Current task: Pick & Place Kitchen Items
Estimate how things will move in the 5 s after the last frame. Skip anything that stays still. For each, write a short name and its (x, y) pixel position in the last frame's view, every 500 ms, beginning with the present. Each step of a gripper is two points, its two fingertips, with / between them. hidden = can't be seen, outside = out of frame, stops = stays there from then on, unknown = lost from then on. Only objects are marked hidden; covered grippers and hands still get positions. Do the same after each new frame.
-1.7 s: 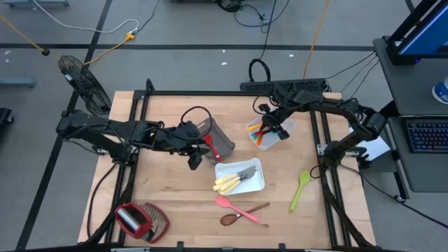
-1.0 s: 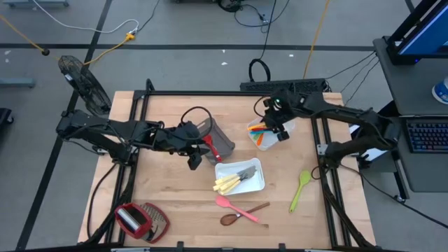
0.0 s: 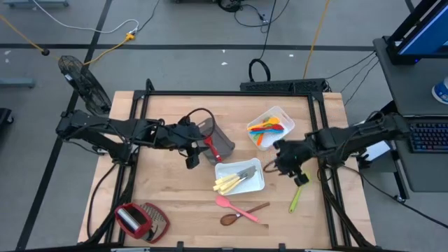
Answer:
robot's right gripper: (279, 174)/(275, 168) (288, 191)/(284, 185) (299, 200)/(295, 194) (299, 204)/(301, 199) (299, 202)/(305, 200) (295, 196)/(302, 196) (298, 190)/(304, 191) (297, 192)/(302, 192) (293, 197)/(299, 197) (293, 195)/(295, 195) (290, 198)/(291, 198)

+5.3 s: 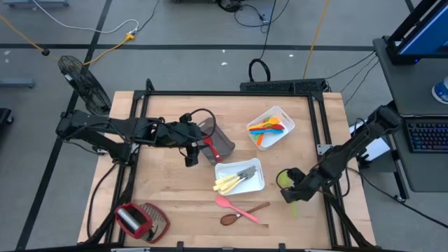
green spoon: (288, 193) (274, 185) (260, 162) (248, 147) (238, 139) (230, 138) (217, 136) (215, 136) (222, 143) stops
robot's left gripper: (208, 134)/(210, 145) (208, 134)/(210, 145) (214, 132)/(217, 141) (219, 130)/(222, 137) (221, 133)/(224, 139) (221, 133)/(224, 140) (221, 133)/(224, 140) (221, 126)/(224, 134) (220, 122)/(224, 130) stops
robot's right gripper: (289, 200)/(290, 199) (277, 194)/(278, 194) (261, 170)/(261, 169) (247, 151)/(248, 151) (239, 146)/(238, 146) (231, 144)/(230, 144) (219, 141)/(219, 141) (216, 142)/(216, 142) (223, 148)/(224, 148) stops

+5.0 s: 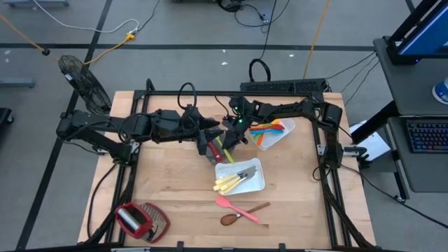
robot's left gripper: (220, 122)/(224, 130) (220, 122)/(224, 130) (221, 122)/(224, 129) (220, 121)/(224, 130) (221, 121)/(224, 130) (221, 123)/(224, 131) (218, 128)/(222, 135) (230, 152)/(234, 160) (231, 155)/(234, 165) (235, 163)/(236, 173) (210, 166)/(209, 176)
robot's right gripper: (222, 148)/(223, 149) (221, 145)/(224, 147) (219, 148)/(220, 149) (223, 144)/(223, 144) (245, 134)/(245, 134) (261, 136)/(261, 136) (277, 148)/(277, 148) (297, 153)/(297, 153) (296, 158)/(296, 158) (281, 167)/(281, 167) (271, 181)/(271, 180)

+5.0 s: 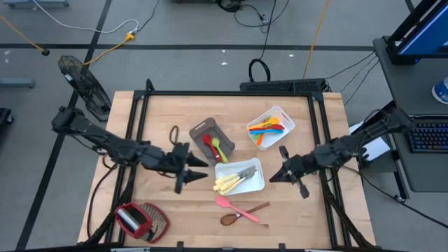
pink spoon: (236, 209) (236, 209) (236, 209) (236, 209) (236, 209) (236, 209) (236, 209) (236, 209) (235, 211) (235, 216) (234, 218)
robot's left gripper: (210, 166)/(209, 176) (193, 166)/(191, 176) (188, 170)/(184, 180) (186, 174)/(182, 184) stops
robot's right gripper: (271, 181)/(271, 180) (267, 206)/(267, 206) (259, 221)/(259, 220) (256, 226)/(255, 218) (254, 226)/(253, 215) (250, 225)/(250, 214) (249, 223)/(248, 213) (248, 222)/(248, 213) (249, 221)/(248, 214) (248, 218)/(248, 216) (248, 217)/(248, 217)

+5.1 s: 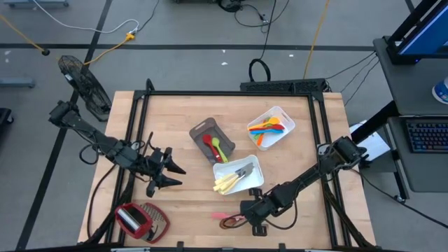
pink spoon: (234, 218) (234, 218) (234, 218) (233, 218) (233, 217) (233, 217) (233, 217) (232, 212) (231, 206) (230, 199) (241, 181)
robot's right gripper: (248, 217)/(248, 217) (248, 216)/(248, 216) (248, 217)/(248, 217) (248, 220)/(247, 213) (249, 223)/(248, 215) (250, 222)/(249, 215) (250, 220)/(250, 216) (250, 218)/(250, 215) (249, 216)/(248, 213) (249, 213)/(248, 210) (256, 177)/(257, 175)

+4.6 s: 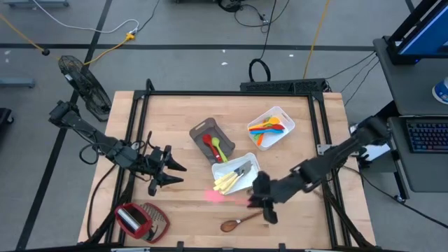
pink spoon: (230, 198) (244, 177) (258, 156) (270, 138) (271, 132) stops
robot's left gripper: (187, 171)/(184, 181) (187, 171)/(183, 181) (190, 161)/(188, 172) (190, 145)/(189, 156) (182, 152)/(178, 162) (181, 155)/(176, 165) (180, 155)/(175, 164) (178, 158)/(173, 167) (179, 157)/(174, 165) (180, 153)/(175, 161) (182, 150)/(177, 158)
robot's right gripper: (248, 207)/(248, 204) (259, 173)/(260, 172) (272, 157)/(274, 158) (266, 145)/(267, 147) (269, 133)/(271, 135) (268, 130)/(270, 134) (263, 128)/(266, 133) (254, 132)/(254, 132) (250, 154)/(250, 154) (263, 189)/(263, 189) (264, 200)/(264, 200)

